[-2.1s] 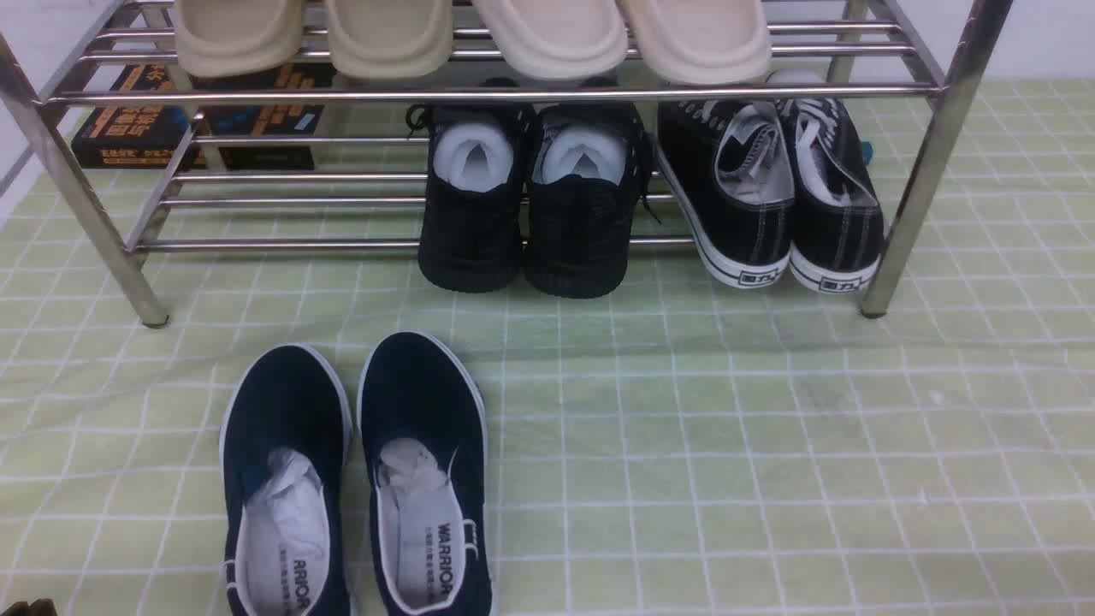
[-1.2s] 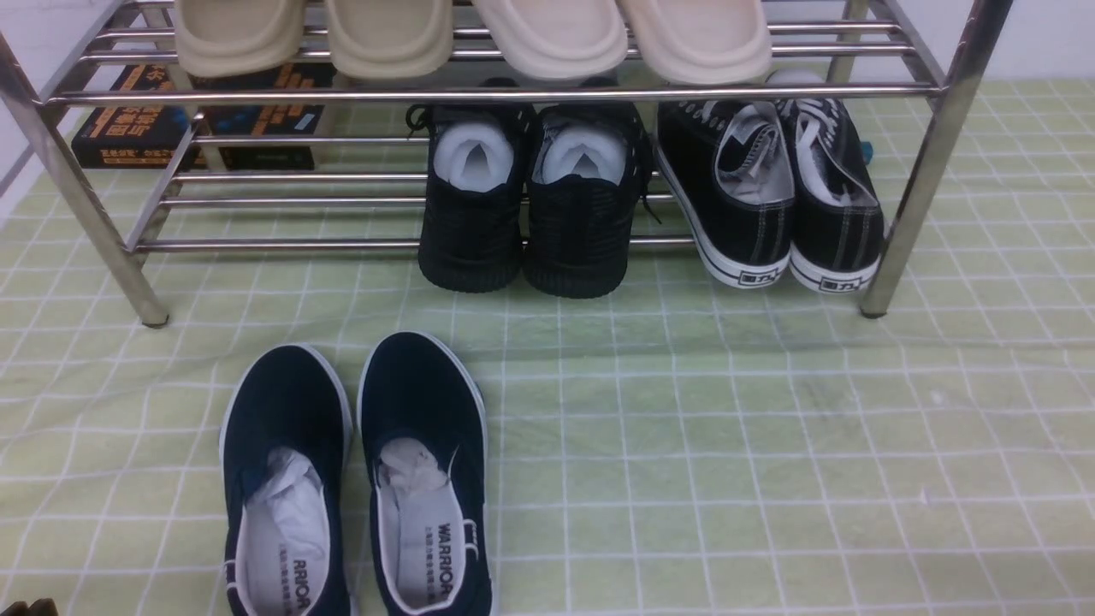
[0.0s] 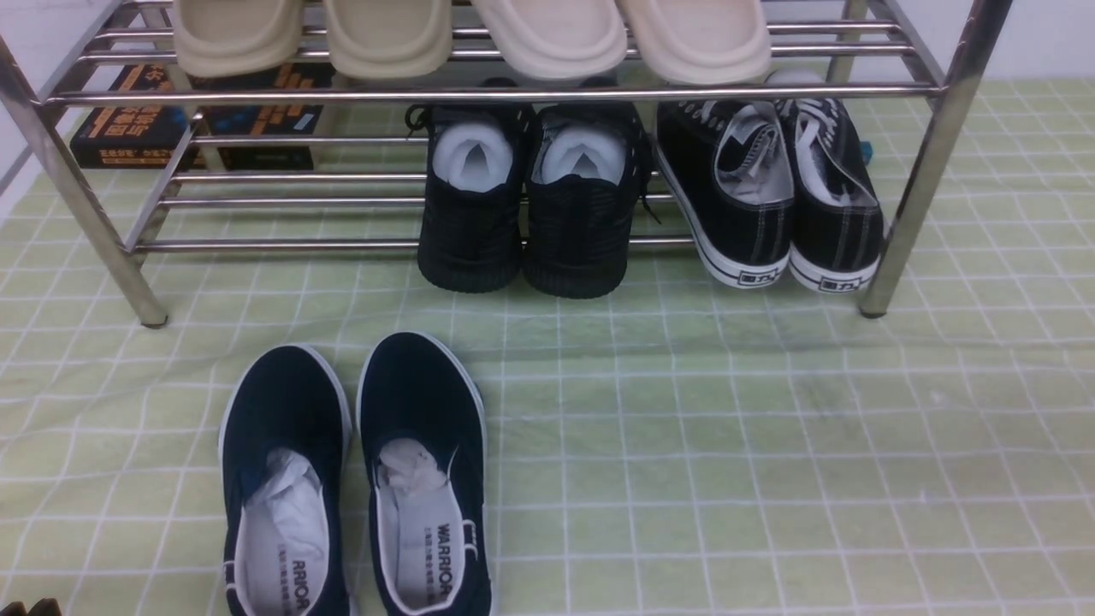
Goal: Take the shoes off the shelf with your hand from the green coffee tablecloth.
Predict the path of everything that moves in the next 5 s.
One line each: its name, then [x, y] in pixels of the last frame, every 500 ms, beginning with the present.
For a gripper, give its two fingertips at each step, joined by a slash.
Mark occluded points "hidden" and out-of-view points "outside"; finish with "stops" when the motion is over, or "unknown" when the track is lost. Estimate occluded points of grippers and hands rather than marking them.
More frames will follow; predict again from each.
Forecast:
black canvas sneaker with white laces: [725, 185] [725, 185] [725, 185] [725, 185] [728, 189] [783, 214] [774, 378] [676, 453] [624, 444] [614, 458] [613, 460]
robot's right gripper: outside [964, 409]/[969, 408] [787, 221]/[820, 208] [701, 216]/[757, 187] [707, 225]/[734, 206] [793, 215]/[795, 214] [797, 306]/[800, 304] [652, 481]/[655, 479] [602, 461]/[606, 459] [547, 506]/[591, 488] [691, 275]/[737, 242]

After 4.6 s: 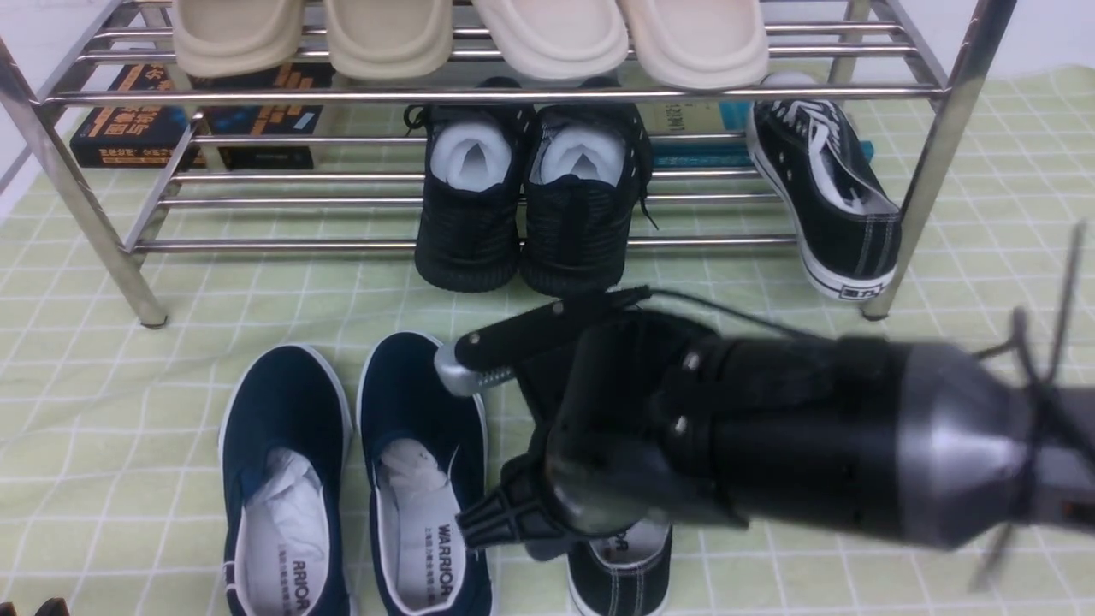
black canvas sneaker with white laces: [825, 190] [825, 190] [826, 191] [828, 195] [830, 198] [834, 258] [842, 404] [801, 394] [773, 428] stops
robot's right gripper: [547, 511]/[604, 487] [794, 213]/[811, 203] [923, 453]/[930, 452] [808, 217]/[869, 196] [785, 229]/[824, 205] [853, 254]/[855, 253] [825, 422]/[828, 421] [771, 421]/[774, 420] [738, 476]/[750, 472] [783, 377]/[840, 353] outside

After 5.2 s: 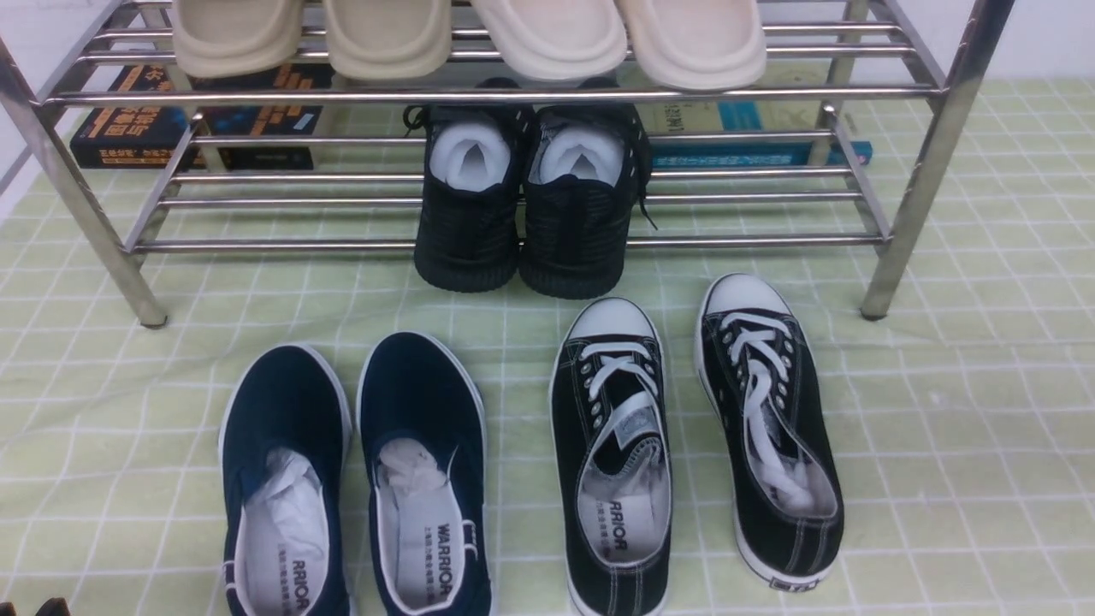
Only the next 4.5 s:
robot's right gripper: outside [1007, 425]/[1008, 425] [1006, 425]/[1008, 423] [1016, 447]/[1020, 444] outside outside outside stops

